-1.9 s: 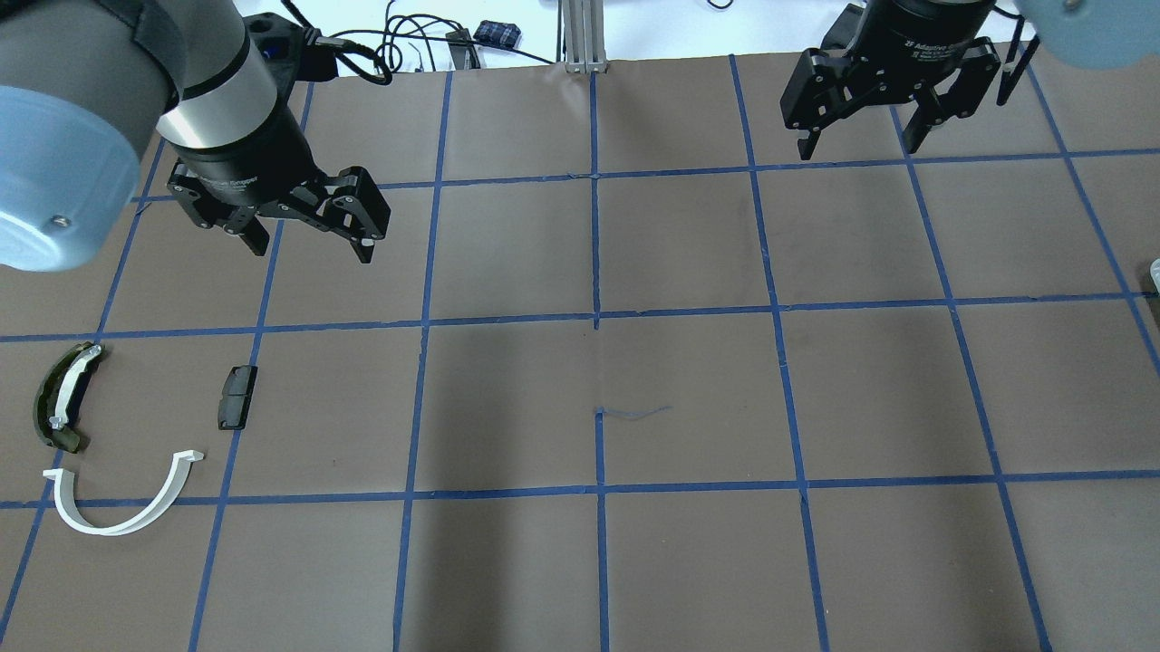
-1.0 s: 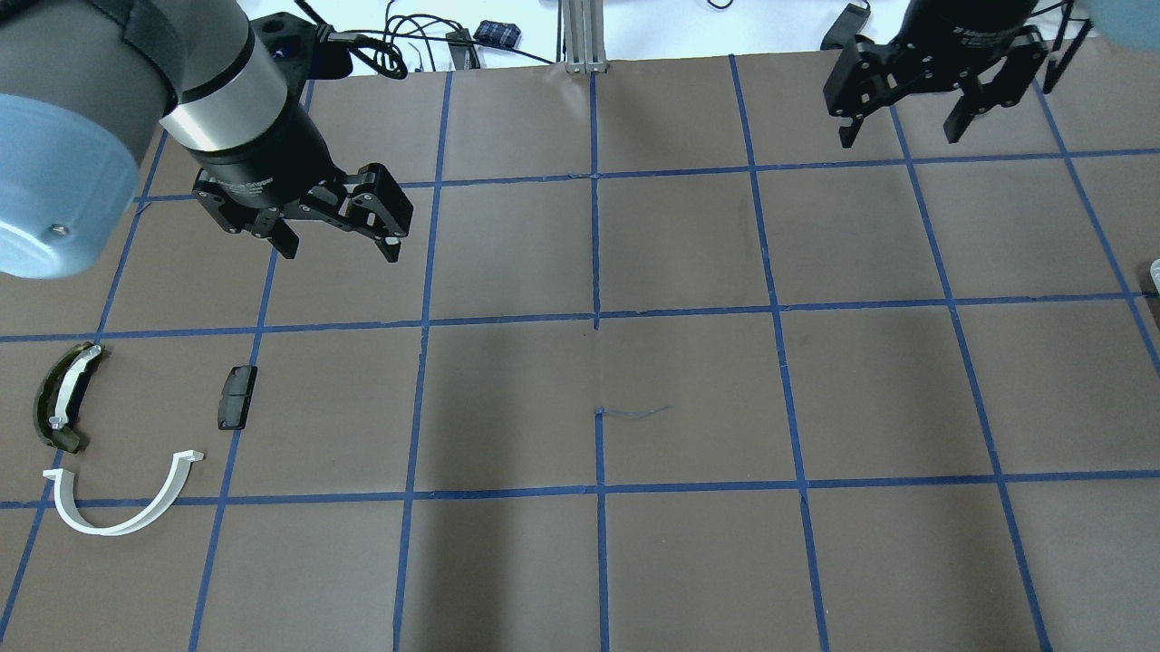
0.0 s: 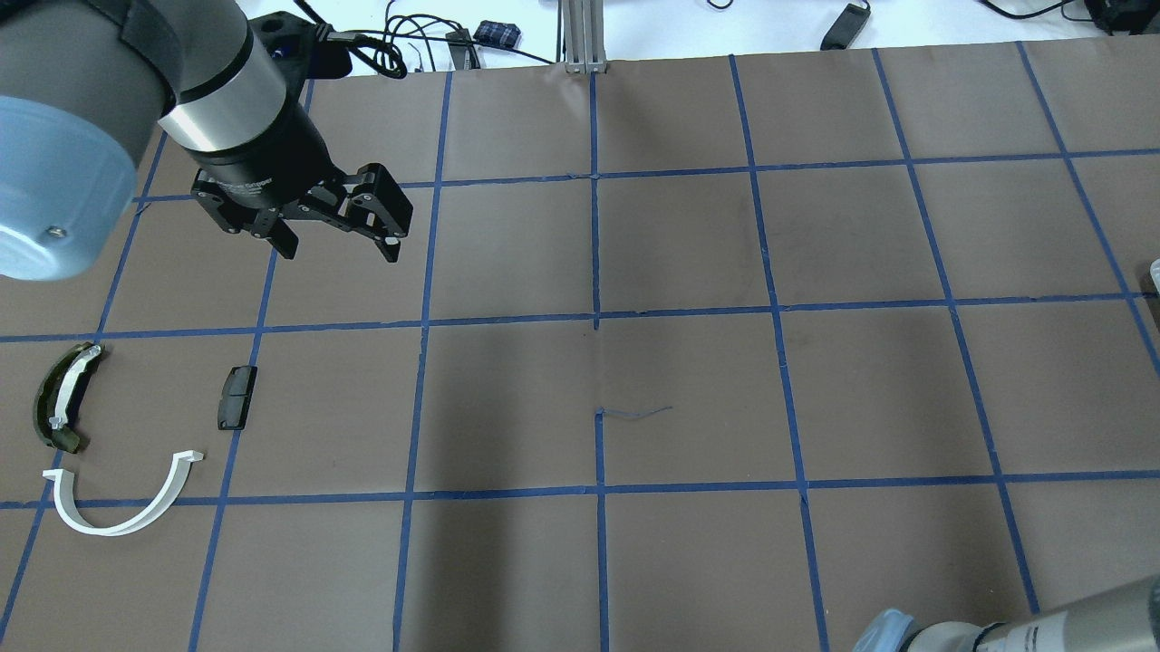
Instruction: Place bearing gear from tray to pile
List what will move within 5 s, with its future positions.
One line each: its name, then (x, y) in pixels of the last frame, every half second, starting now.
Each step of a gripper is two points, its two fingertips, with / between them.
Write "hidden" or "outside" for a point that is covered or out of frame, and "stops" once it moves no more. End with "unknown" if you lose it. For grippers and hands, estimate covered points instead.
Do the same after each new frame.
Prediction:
small black bearing gear: hidden hidden hidden hidden hidden hidden hidden hidden hidden (1013, 241) (871, 258)
robot's right gripper: outside outside outside outside outside outside outside outside outside (1022, 247)/(1041, 248) (802, 229)/(822, 234)

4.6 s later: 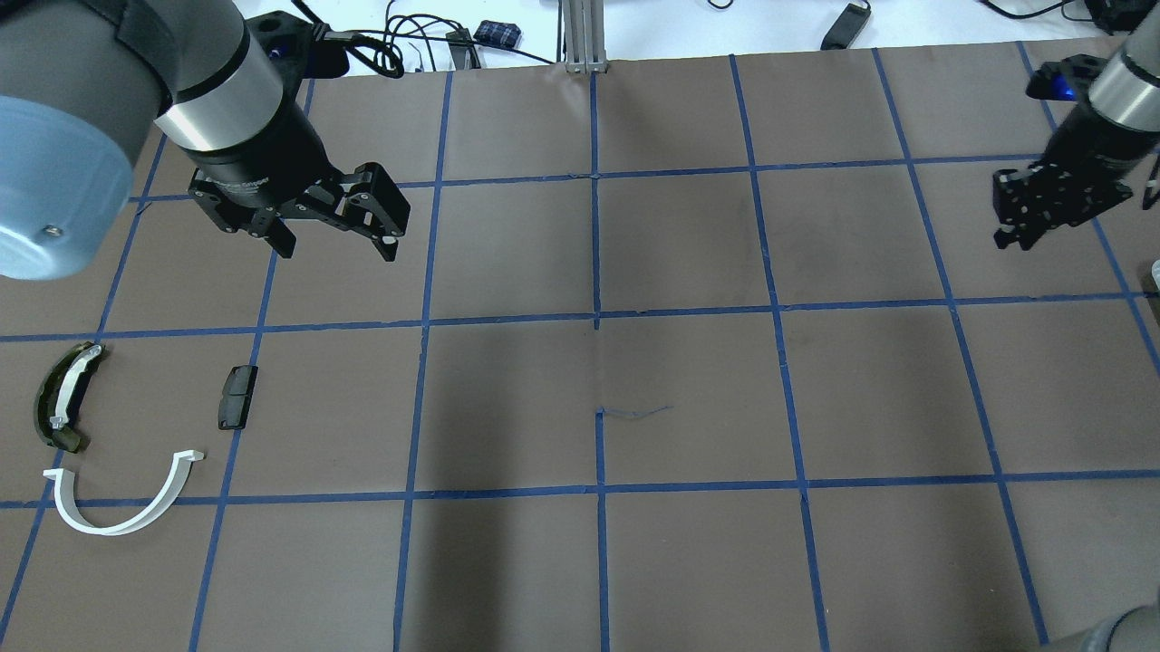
small black bearing gear: (1013, 241) (852, 260) (691, 279) (592, 300) stops
robot's left gripper: (296, 250)/(389, 253) (296, 252)/(389, 254) (294, 252)/(388, 254) (294, 253)/(388, 255) (295, 253)/(388, 255) (298, 252)/(392, 253) (411, 260)/(499, 258) (510, 249)/(587, 247) (561, 258)/(629, 258) (571, 267)/(636, 267) (569, 284)/(627, 285)
robot's right gripper: (999, 243)/(1019, 244) (779, 229)/(798, 235) (626, 258)/(640, 268) (593, 290)/(609, 302) (599, 252)/(650, 286) (776, 206)/(851, 223) (1018, 206)/(1103, 206) outside outside outside outside

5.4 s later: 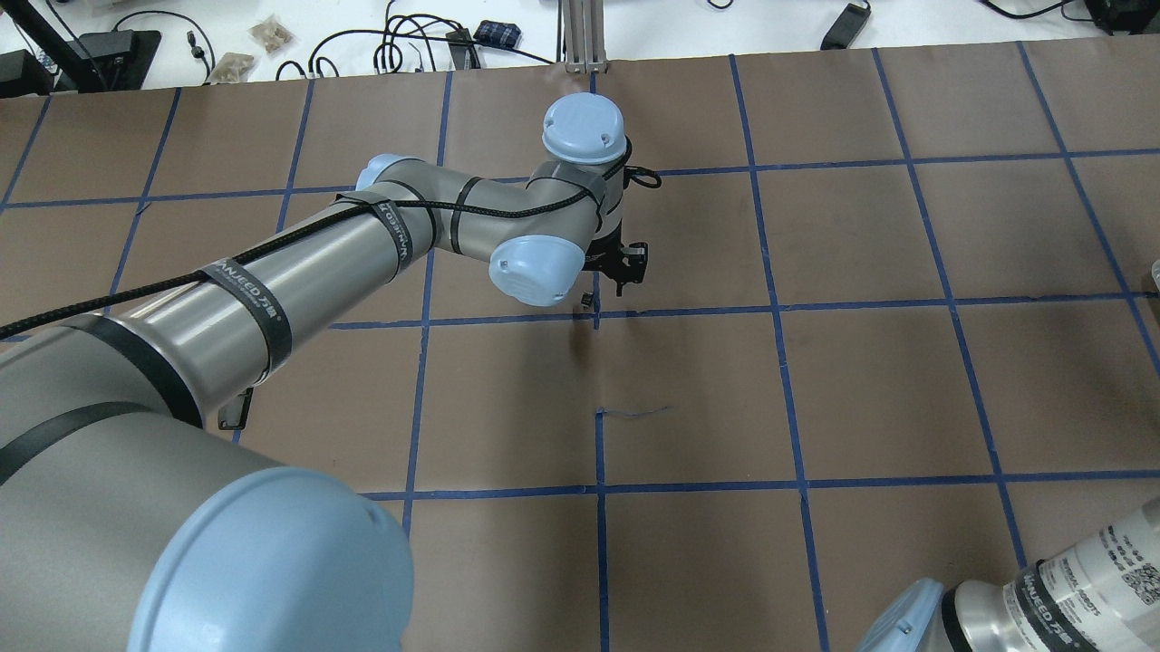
small black bearing gear: (585, 301) (585, 301) (585, 301) (556, 288) (417, 263) (284, 277) (184, 321) (156, 347) (170, 351) (174, 351) hidden
small black bearing gear: hidden hidden hidden (1111, 270) (971, 270) (806, 273) (670, 277) (608, 297) (600, 309) stops
robot's left gripper: (565, 290)/(615, 292) (567, 289)/(610, 290) (578, 293)/(595, 293) (565, 283)/(574, 284) (431, 249)/(440, 250) (229, 256)/(238, 258) (146, 317)/(154, 318) (157, 342)/(164, 344) (145, 344)/(177, 350) (179, 293)/(224, 304) (311, 224)/(362, 235)
robot's right gripper: outside outside outside (1138, 261)/outside (969, 275)/(990, 282) (760, 266)/(776, 274) (632, 265)/(645, 276) (600, 294)/(613, 303) (595, 308)/(612, 319) (592, 269)/(646, 298) (689, 192)/(761, 212)

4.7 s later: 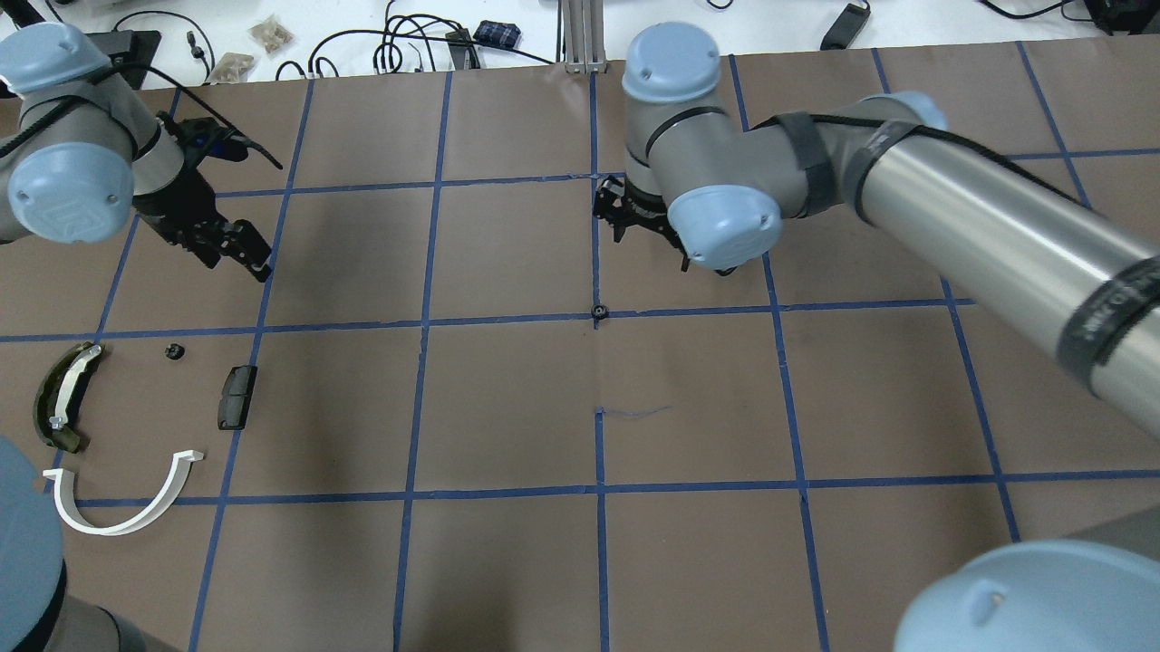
small black bearing gear: (598, 312) (598, 312) (598, 312) (598, 312) (598, 312) (598, 311) (581, 298) (458, 281) (275, 286) (168, 314) (178, 329)
robot's left gripper: (216, 266)/(263, 278) (388, 216)/(443, 224) (533, 243)/(594, 242) (560, 287)/(619, 285) (565, 307)/(619, 306) (577, 308)/(603, 308) (574, 298)/(589, 298) (465, 269)/(481, 271) (279, 281)/(295, 285) (153, 312)/(167, 316) (173, 326)/(186, 329)
robot's right gripper: (623, 240)/(684, 267) (721, 180)/(800, 195) (741, 147)/(833, 155) (748, 163)/(843, 167) stops

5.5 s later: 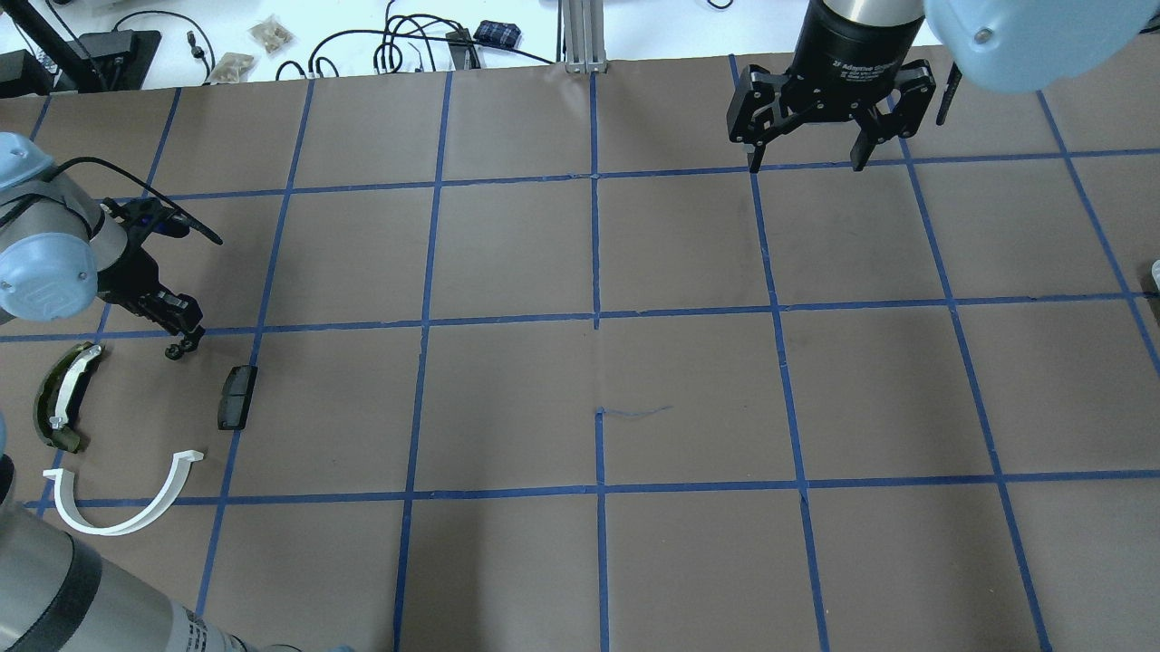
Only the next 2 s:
robot's left gripper: (178, 333)/(195, 338) (159, 302)/(191, 311) (214, 200)/(269, 216) (307, 175)/(381, 183) (323, 188)/(412, 206)

